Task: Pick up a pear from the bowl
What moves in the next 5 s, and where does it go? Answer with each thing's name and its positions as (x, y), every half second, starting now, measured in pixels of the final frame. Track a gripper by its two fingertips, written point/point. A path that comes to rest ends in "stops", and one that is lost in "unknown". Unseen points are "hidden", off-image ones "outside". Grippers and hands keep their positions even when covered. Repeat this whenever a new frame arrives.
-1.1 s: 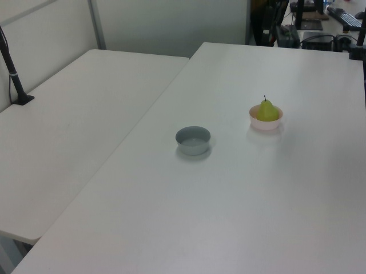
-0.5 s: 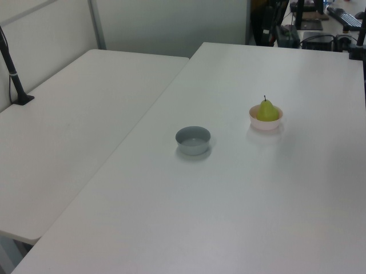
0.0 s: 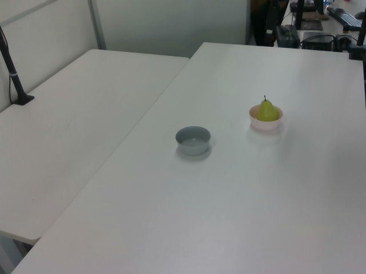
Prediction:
green pear: (267, 112) (267, 112) (267, 112) (267, 112) (267, 112) (268, 113) (268, 113) (268, 99) (266, 72) (263, 52) (261, 43)
gripper: (269, 33)/(267, 41) (273, 39)/(276, 49) (273, 65)/(276, 76) (268, 88)/(273, 99) (263, 102)/(268, 113) (264, 107)/(267, 115) (264, 107)/(267, 114) (264, 92)/(267, 99) (263, 65)/(265, 72) (262, 43)/(263, 49) (260, 36)/(260, 42)

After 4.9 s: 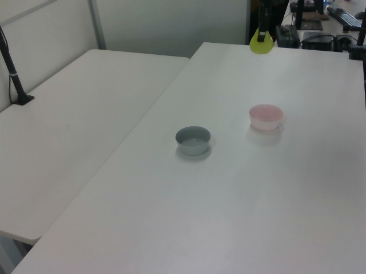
green pear: (261, 42) (259, 47) (257, 57) (261, 68) (262, 75) (261, 78) stops
gripper: (260, 36)/(260, 42) (259, 40)/(255, 46) (258, 53)/(253, 58) (262, 65)/(259, 70) (262, 71)/(259, 76) (263, 70)/(258, 78) (262, 56)/(256, 65) (268, 39)/(263, 47) (279, 23)/(273, 29) (284, 15)/(274, 20) (278, 26)/(271, 33)

